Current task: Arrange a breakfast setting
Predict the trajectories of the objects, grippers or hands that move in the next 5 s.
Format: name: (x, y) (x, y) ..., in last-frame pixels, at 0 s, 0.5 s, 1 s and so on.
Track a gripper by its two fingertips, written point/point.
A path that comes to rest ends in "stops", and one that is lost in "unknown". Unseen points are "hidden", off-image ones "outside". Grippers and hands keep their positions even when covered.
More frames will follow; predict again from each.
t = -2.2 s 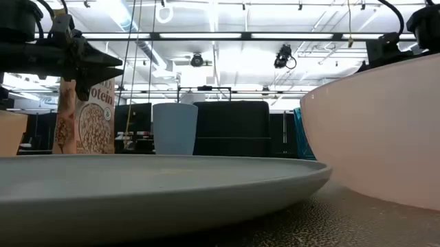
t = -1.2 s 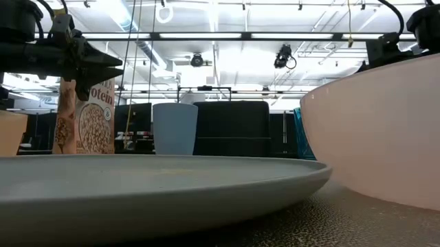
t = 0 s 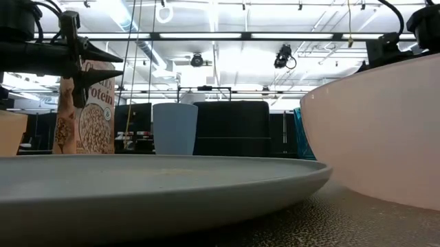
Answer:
robot's left gripper: (122, 72)/(122, 61) (120, 71)/(120, 61) (115, 69)/(116, 60) (114, 69)/(115, 59) (113, 37)/(111, 26) outside outside (57, 18)/(70, 8) (36, 46)/(49, 37) (53, 82)/(67, 76) (53, 85)/(74, 82)
robot's right gripper: (330, 89)/(330, 90) (330, 88)/(330, 89) (328, 76)/(328, 77) (327, 62)/(327, 63) (335, 47)/(335, 48) (335, 41)/(335, 42) stops

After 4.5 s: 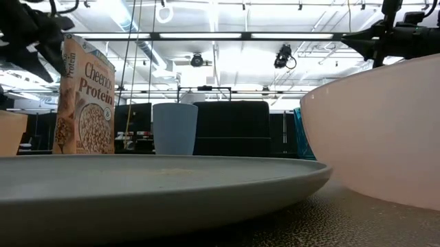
Cheerios Protein cereal box: (85, 99) (85, 99) (85, 99) (86, 99) (86, 100) (86, 100) (86, 100) (108, 81) (144, 49) (180, 17) (201, 11)
robot's left gripper: (53, 82)/(67, 76) (53, 85)/(74, 82) (56, 88)/(79, 88) (64, 84)/(86, 84) (57, 94)/(81, 95) (59, 112)/(80, 112) (61, 113)/(76, 113) (74, 103)/(75, 103) (97, 52)/(97, 52) outside outside
robot's right gripper: (336, 40)/(336, 43) (337, 40)/(336, 42) (337, 40)/(336, 42) (336, 39)/(336, 40) (336, 37)/(336, 38) (336, 36)/(336, 37) (336, 36)/(336, 37) (336, 36)/(336, 37) (335, 33)/(335, 34) (328, 31)/(328, 31) (316, 21)/(316, 21)

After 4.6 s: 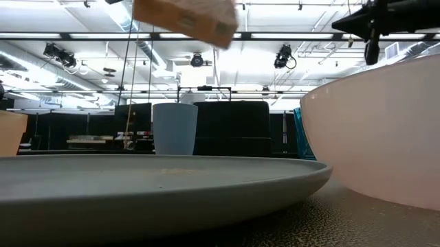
Cheerios Protein cereal box: (187, 10) (205, 12) (223, 13) (229, 14) (227, 15) (229, 21) (231, 25) (232, 27) (241, 29) (248, 32) (249, 32)
robot's right gripper: (325, 29)/(325, 29) (320, 17)/(321, 18) (352, 15)/(352, 16) outside outside outside outside outside outside outside outside

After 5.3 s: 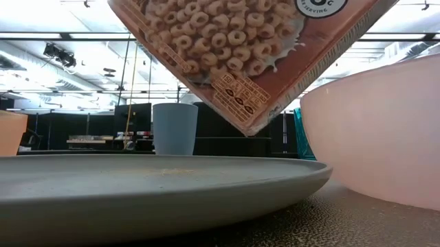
Cheerios Protein cereal box: (249, 31) (225, 26) (201, 21) (183, 16) (187, 13) (190, 9) (179, 5) (186, 5) (198, 7) stops
robot's left gripper: outside (70, 1)/outside (104, 18)/outside (141, 9)/outside outside outside (153, 15)/outside outside outside outside outside

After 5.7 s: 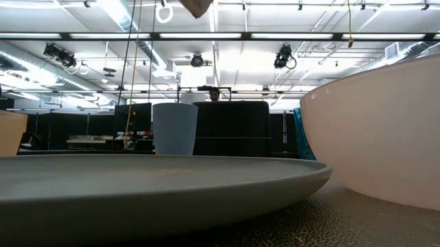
Cheerios Protein cereal box: (197, 5) (192, 5) (187, 4) (178, 5) (159, 7) (138, 10) (148, 12) (234, 20) (276, 25) stops

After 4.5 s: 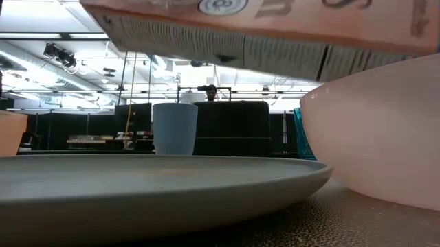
Cheerios Protein cereal box: (278, 27) (278, 25) (276, 24) (273, 25) (275, 27) (275, 27) (278, 25) (274, 26) (270, 28) stops

